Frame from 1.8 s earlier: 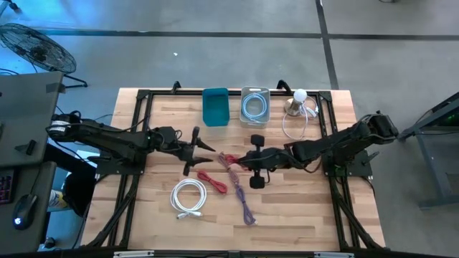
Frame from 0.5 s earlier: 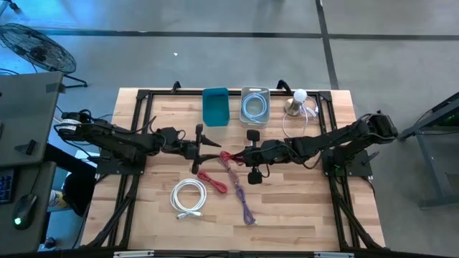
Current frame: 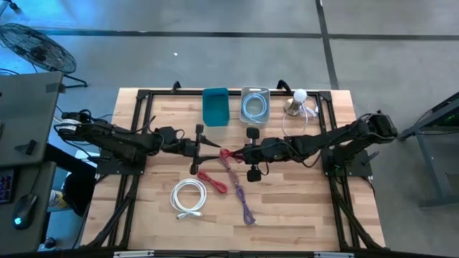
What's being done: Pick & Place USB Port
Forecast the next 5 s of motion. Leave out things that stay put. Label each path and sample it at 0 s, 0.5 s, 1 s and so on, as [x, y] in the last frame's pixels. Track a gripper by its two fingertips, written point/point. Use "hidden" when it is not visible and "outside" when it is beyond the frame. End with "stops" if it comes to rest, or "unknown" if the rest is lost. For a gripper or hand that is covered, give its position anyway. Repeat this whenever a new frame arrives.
red bundled cable: [229, 156] [229, 157] [229, 158] [229, 158] [229, 159] [229, 160] [227, 158] [219, 145] [212, 126] [204, 107] [201, 102]
robot's left gripper: [221, 148]/[220, 157] [221, 148]/[220, 158] [235, 156]/[232, 165] [235, 157]/[233, 165] [234, 161]/[233, 162] [234, 162]/[233, 163] [234, 160]/[233, 161] [226, 147]/[225, 149] [217, 128]/[217, 129] [209, 104]/[210, 106] [206, 100]/[206, 102]
robot's right gripper: [232, 155]/[232, 155] [231, 157]/[231, 157] [230, 157]/[230, 157] [230, 158]/[230, 158] [230, 158]/[230, 158] [231, 159]/[230, 156] [233, 156]/[233, 148] [235, 153]/[236, 143] stops

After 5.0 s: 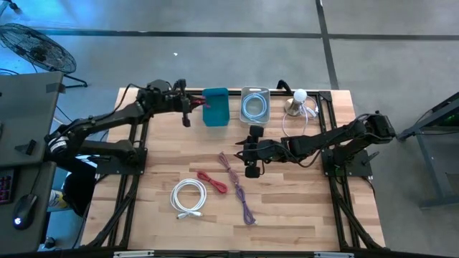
red bundled cable: [201, 102] [205, 103] [204, 103] [203, 102] [205, 103] [216, 107] [223, 110] stops
robot's left gripper: [206, 100]/[206, 102] [212, 101]/[212, 102] [211, 99]/[211, 101] [210, 100]/[210, 102] [210, 96]/[211, 104] [222, 98]/[222, 106] [224, 100]/[224, 109] [221, 115]/[219, 124] [207, 135]/[203, 144] [203, 151]/[198, 160] [204, 155]/[199, 163]
robot's right gripper: [235, 155]/[236, 145] [234, 154]/[235, 145] [234, 155]/[235, 146] [234, 155]/[235, 146] [234, 156]/[235, 147] [234, 156]/[235, 148] [234, 158]/[235, 149] [235, 159]/[236, 151] [237, 159]/[237, 151] [235, 160]/[236, 152] [246, 172]/[246, 165]

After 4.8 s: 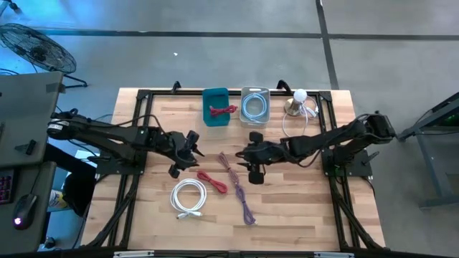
robot's right gripper: [238, 164]/[238, 156] [249, 186]/[249, 178] [245, 197]/[245, 190] [244, 205]/[245, 198] [244, 201]/[245, 195] [243, 203]/[244, 197] [242, 202]/[244, 196] [242, 203]/[244, 195] [239, 204]/[242, 195] [241, 201]/[242, 196] [242, 198]/[242, 198]

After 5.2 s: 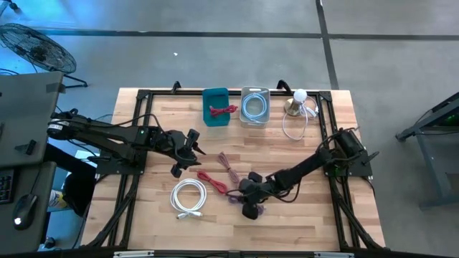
purple bundled cable: [246, 204] [238, 189] [234, 176] [232, 166] [232, 163] [232, 163] [233, 162] [233, 162] [234, 159] [235, 155] [225, 135]
robot's left gripper: [206, 154]/[201, 163] [208, 153]/[204, 162] [215, 150]/[212, 159] [221, 152]/[218, 162] [229, 157]/[226, 167] [230, 157]/[226, 167] [229, 159]/[228, 163] [229, 160]/[228, 161] [229, 159]/[228, 161] [229, 157]/[228, 158] [220, 136]/[220, 137]
robot's right gripper: [241, 197]/[241, 197] [236, 185]/[236, 185] [237, 176]/[237, 176] [236, 165]/[236, 165] [235, 161]/[235, 161] [234, 160]/[234, 160] [233, 161]/[233, 161] [233, 162]/[233, 162] [233, 162]/[234, 158] [235, 157]/[239, 146] [236, 155]/[240, 144]

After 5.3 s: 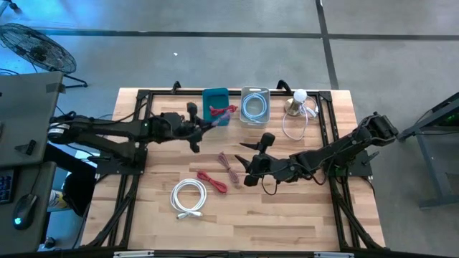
purple bundled cable: [217, 121] [208, 105] [210, 107] [213, 109] [214, 111] stops
robot's left gripper: [215, 122]/[215, 124] [206, 107]/[206, 108] [207, 107]/[207, 108] [211, 106]/[212, 110] [213, 107]/[213, 114] [215, 134]/[213, 140] [202, 153]/[198, 159] [200, 164]/[196, 170] [200, 164]/[196, 170] [203, 169]/[199, 175] [208, 173]/[203, 178]
robot's right gripper: [236, 155]/[240, 144] [236, 156]/[240, 145] [236, 156]/[240, 145] [236, 156]/[240, 145] [236, 157]/[240, 146] [239, 159]/[242, 148] [239, 162]/[241, 151] [238, 166]/[240, 155] [237, 170]/[238, 158] stops

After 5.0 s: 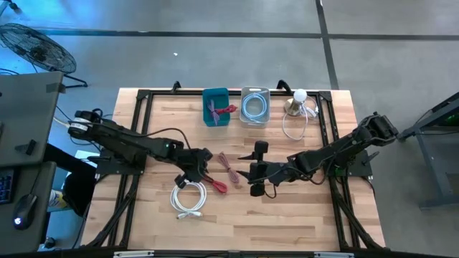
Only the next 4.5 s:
red bundled cable: [212, 182] [212, 182] [212, 182] [213, 182] [214, 181] [215, 172] [210, 148] [206, 120] [206, 102] [207, 98]
robot's left gripper: [208, 173]/[203, 178] [212, 177]/[207, 182] [214, 178]/[209, 182] [217, 179]/[214, 181] [216, 177]/[216, 177] [216, 171]/[216, 171] [209, 149]/[209, 149] [206, 118]/[206, 119] [205, 102]/[205, 102] [208, 97]/[208, 98]

